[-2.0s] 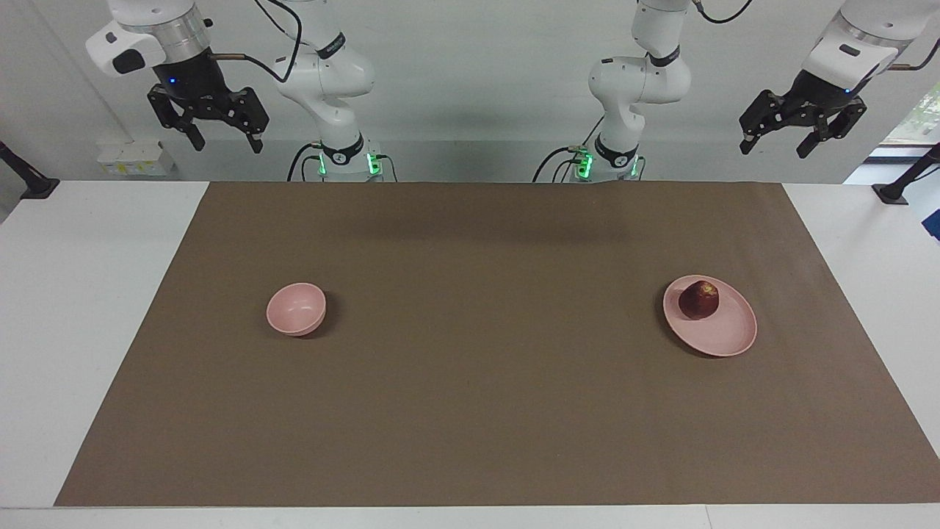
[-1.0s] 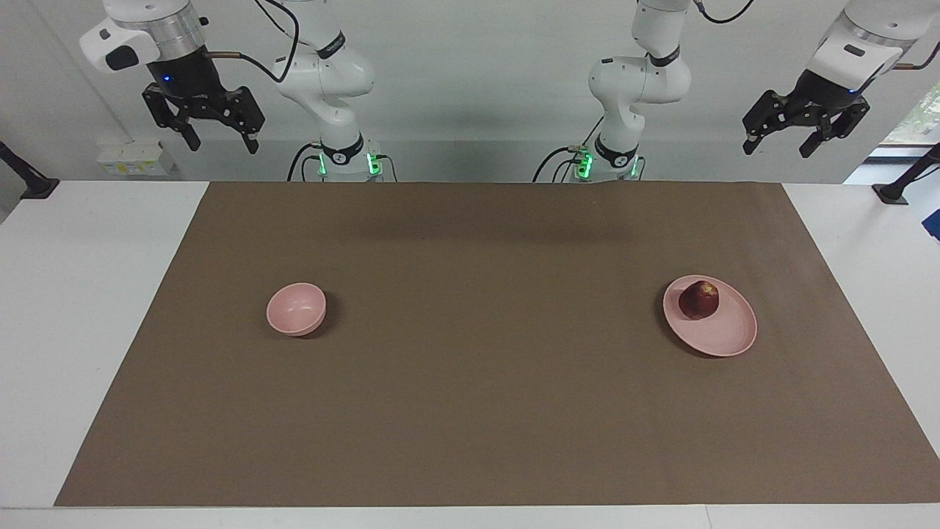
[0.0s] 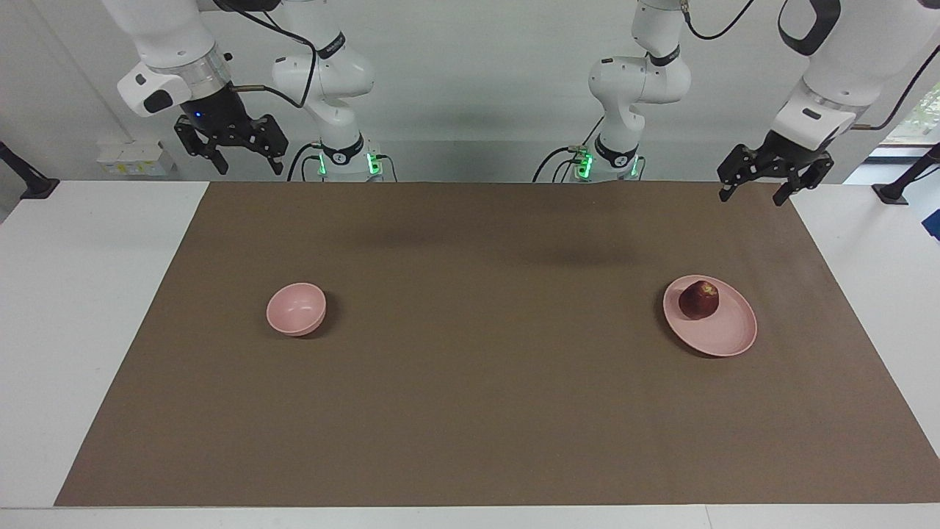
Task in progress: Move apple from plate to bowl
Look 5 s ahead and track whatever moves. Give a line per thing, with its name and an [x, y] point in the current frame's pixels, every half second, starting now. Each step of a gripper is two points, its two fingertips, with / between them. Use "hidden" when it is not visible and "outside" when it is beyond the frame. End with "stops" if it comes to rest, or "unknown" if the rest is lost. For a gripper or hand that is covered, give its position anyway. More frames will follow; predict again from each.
dark red apple: [699, 300] [699, 300] [699, 300] [699, 300] [699, 301] [710, 297] [669, 286] [608, 277] [568, 268] [557, 258] [558, 247]
robot's left gripper: [725, 200]/[775, 204] [698, 257]/[742, 259] [687, 289]/[728, 289] [685, 301]/[725, 300] [686, 304]/[714, 303] [703, 303]/[733, 303] [660, 283]/[685, 287] [596, 273]/[619, 283] [552, 260]/[575, 273] [543, 249]/[566, 264] [544, 242]/[566, 258]
robot's right gripper: [228, 171]/[279, 171] [280, 200]/[326, 200] [325, 215]/[368, 214] [366, 223]/[408, 221] [424, 223]/[464, 226] [468, 225]/[500, 233] [513, 231]/[530, 251] [537, 242]/[548, 269] [550, 245]/[564, 272] stops

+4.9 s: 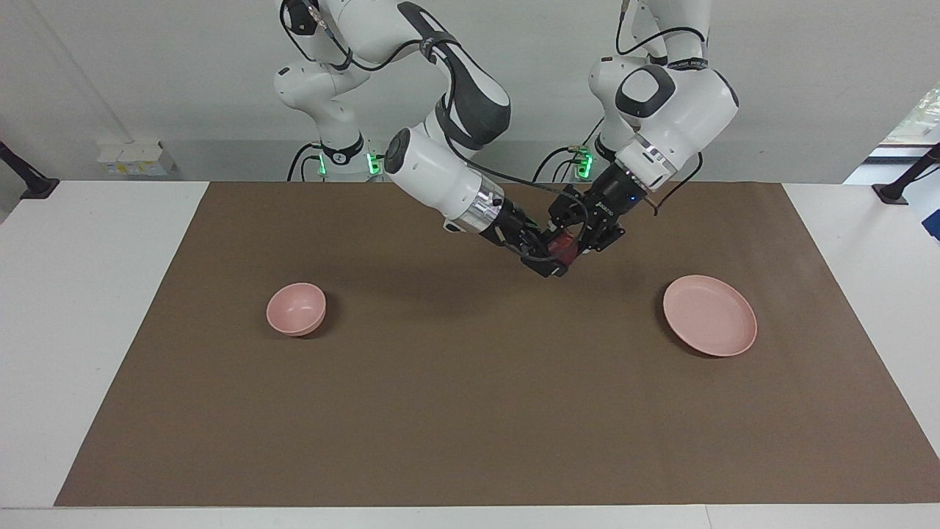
dark red apple: [558, 248] [553, 246] [532, 248] [468, 252] [366, 270] [304, 287] [298, 299] [299, 304] stops
robot's left gripper: [544, 243]/[566, 258] [543, 228]/[572, 250] [547, 224]/[579, 248] [571, 233]/[612, 251] [616, 239]/[660, 251] [630, 233]/[677, 244] [679, 207]/[732, 214] [730, 188]/[784, 190] [733, 173]/[788, 174] [721, 165]/[776, 167] [725, 164]/[780, 168]
robot's right gripper: [552, 249]/[564, 272] [547, 250]/[558, 273] [532, 254]/[542, 277] [470, 248]/[488, 265] [351, 279]/[378, 287] [287, 298]/[316, 299] [289, 307]/[317, 308] [289, 310]/[317, 311] [287, 313]/[314, 315] [281, 313]/[316, 316] [279, 313]/[317, 315]

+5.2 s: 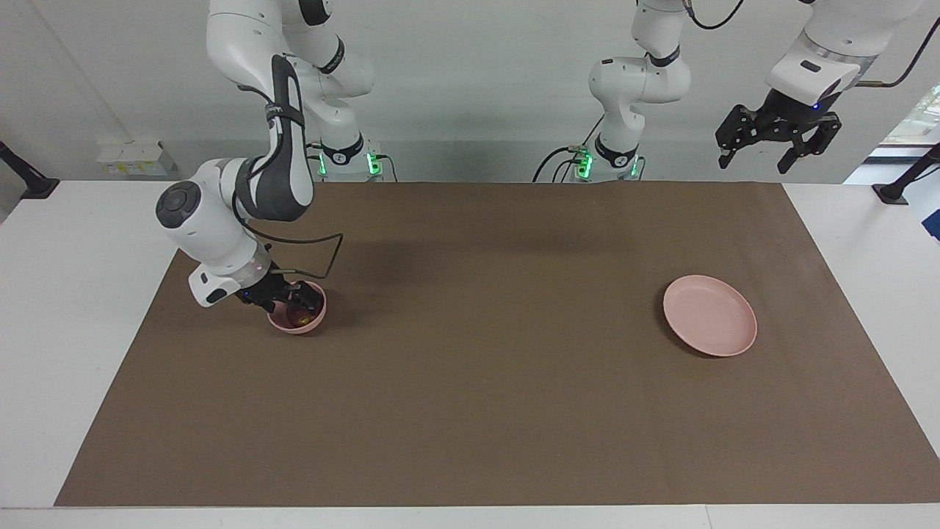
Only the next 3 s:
robot's right gripper: [273, 309]/[312, 311] [233, 279]/[281, 280] [197, 182]/[251, 183] [189, 175]/[243, 176] [192, 168]/[246, 170] stops

